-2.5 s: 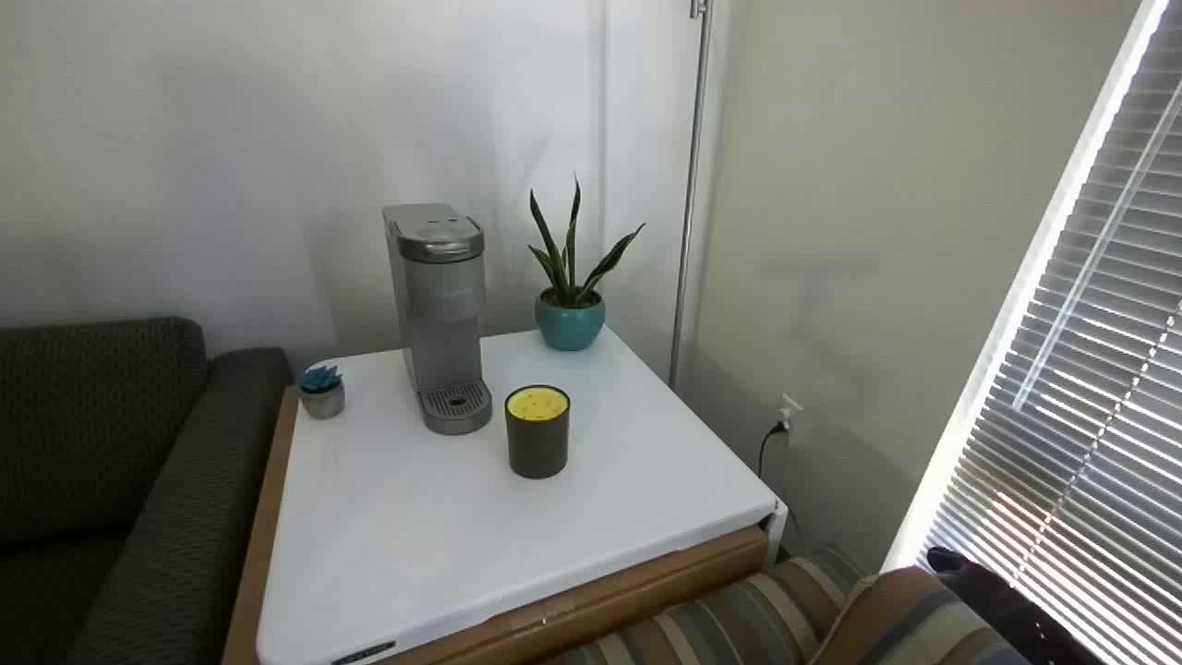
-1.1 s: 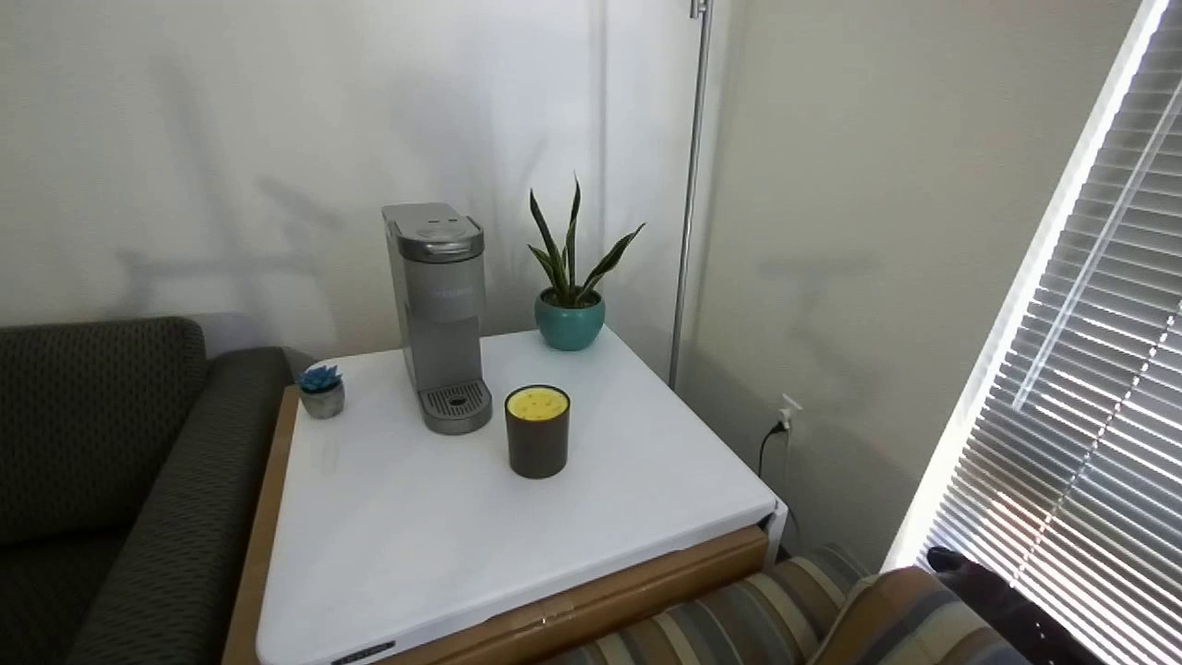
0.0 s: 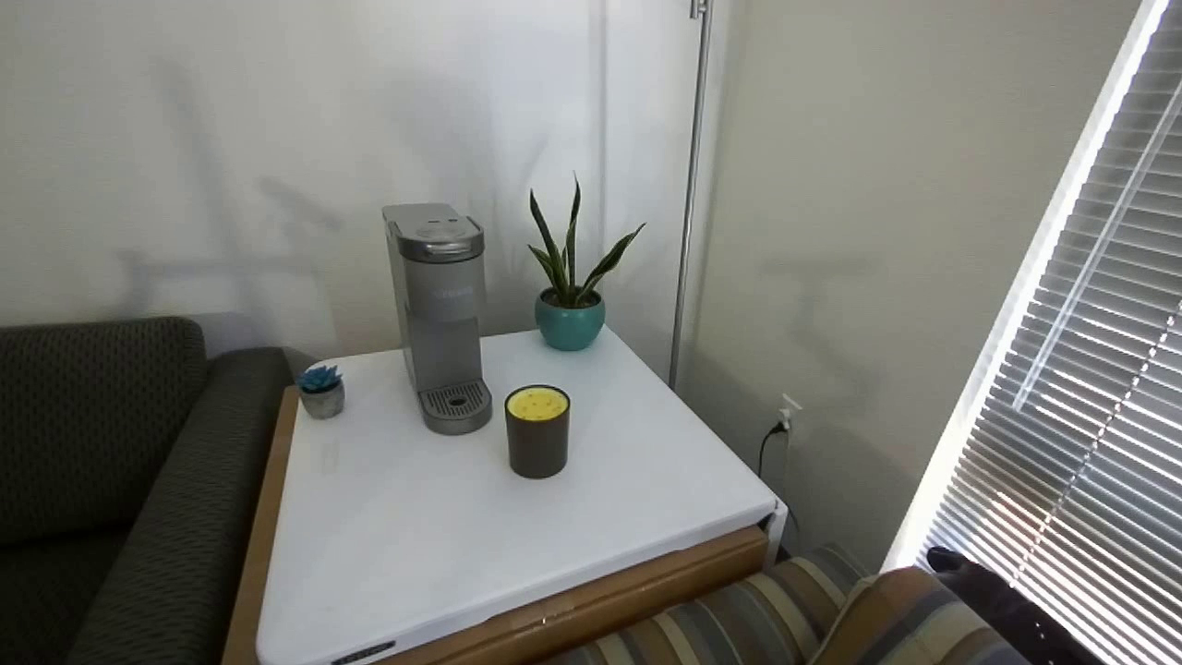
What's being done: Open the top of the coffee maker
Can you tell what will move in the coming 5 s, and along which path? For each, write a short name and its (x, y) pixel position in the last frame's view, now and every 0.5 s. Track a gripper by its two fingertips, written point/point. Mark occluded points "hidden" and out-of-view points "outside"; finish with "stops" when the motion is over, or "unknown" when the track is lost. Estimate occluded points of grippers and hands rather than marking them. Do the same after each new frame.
gripper: outside outside outside (122, 209)/(91, 188) (173, 260)/(137, 225) (188, 274)/(186, 219) (275, 277)/(285, 213) (288, 268)/(300, 204) (318, 302)/(312, 232) (366, 301)/(350, 240) (394, 298)/(371, 241)

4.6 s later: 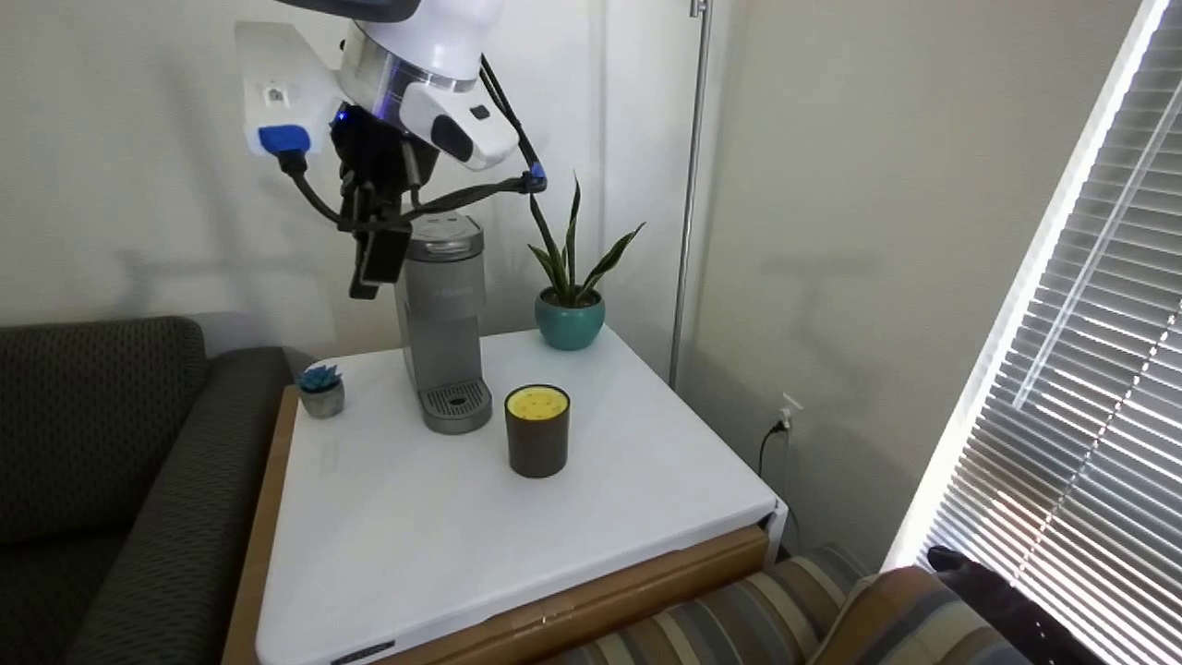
gripper: (367, 299)/(351, 239) (407, 298)/(383, 241) (450, 296)/(417, 246) (480, 296)/(459, 270) (466, 287)/(465, 286) (451, 293)/(450, 292) (455, 286)/(455, 286) (463, 271)/(463, 271) (469, 264)/(469, 263) (467, 249)/(467, 249) (463, 234)/(463, 233)

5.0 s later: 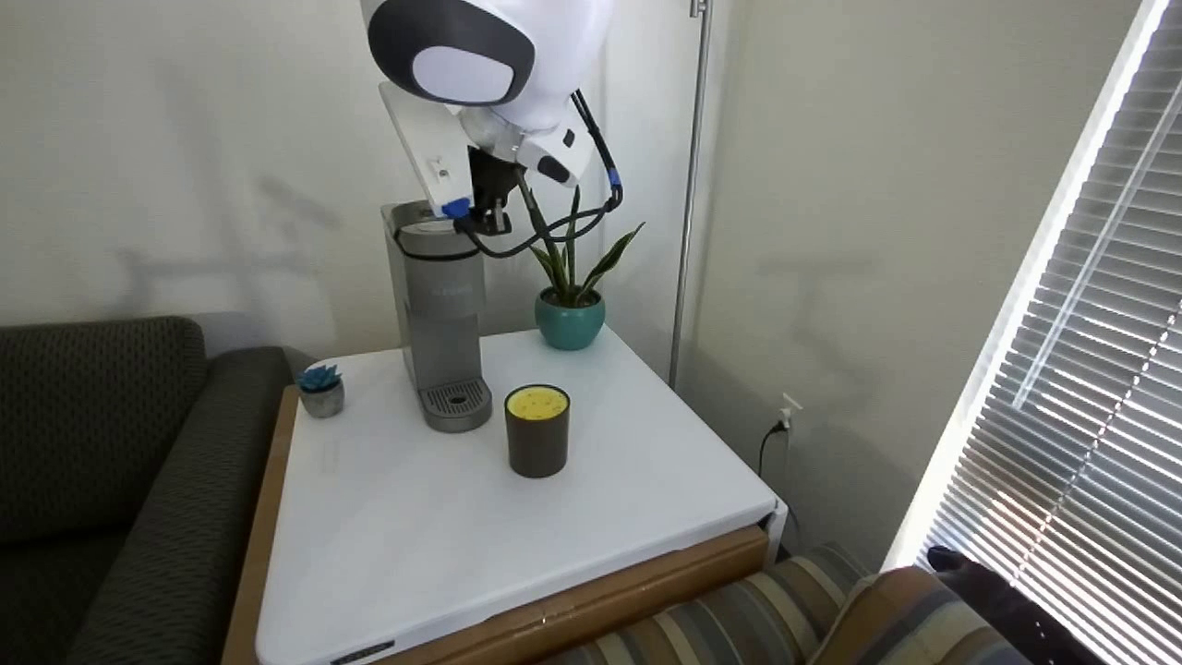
grey coffee maker: (438, 314) (438, 311) (436, 307) (434, 303) stops
gripper: (463, 234)/(463, 233) (458, 226)/(458, 226) (454, 221)/(454, 220) (450, 207)/(450, 206) (444, 189)/(444, 188) (435, 177)/(434, 176) (432, 176)/(431, 175) (435, 177)/(435, 176) (443, 178)/(443, 177) (468, 140)/(468, 140) (471, 130)/(471, 130)

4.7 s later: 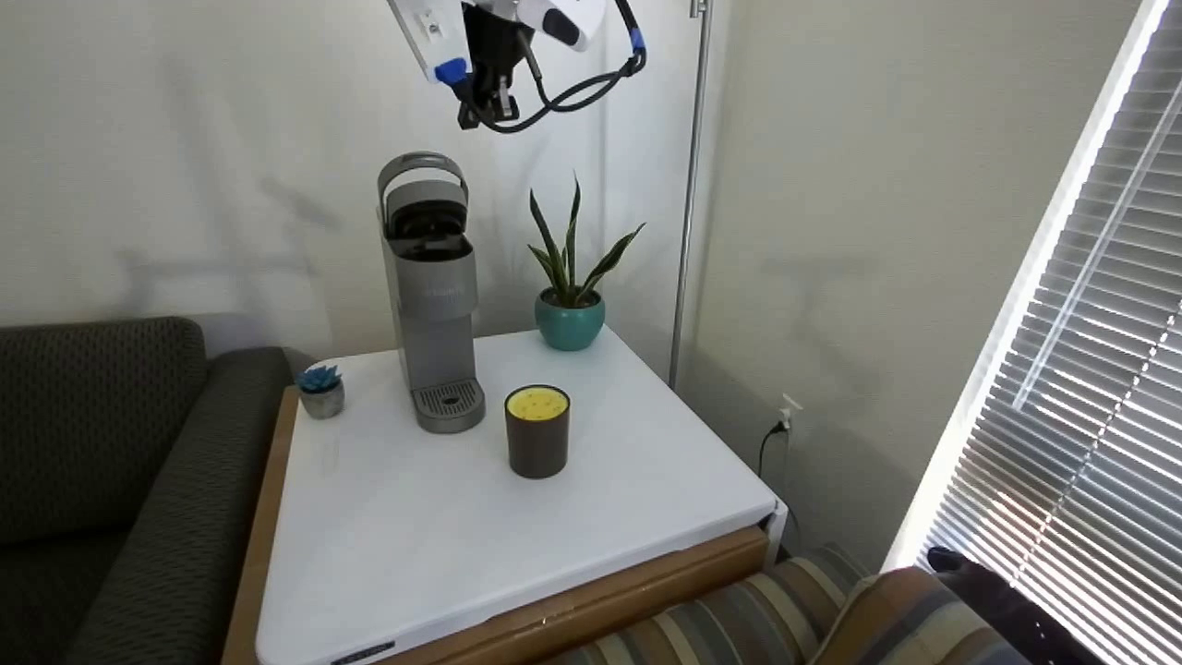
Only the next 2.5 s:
gripper: (470, 129)/(469, 129) (480, 147)/(480, 146) (482, 171)/(482, 170) (474, 155)/(465, 148) (468, 146)/(443, 130) (462, 138)/(435, 119)

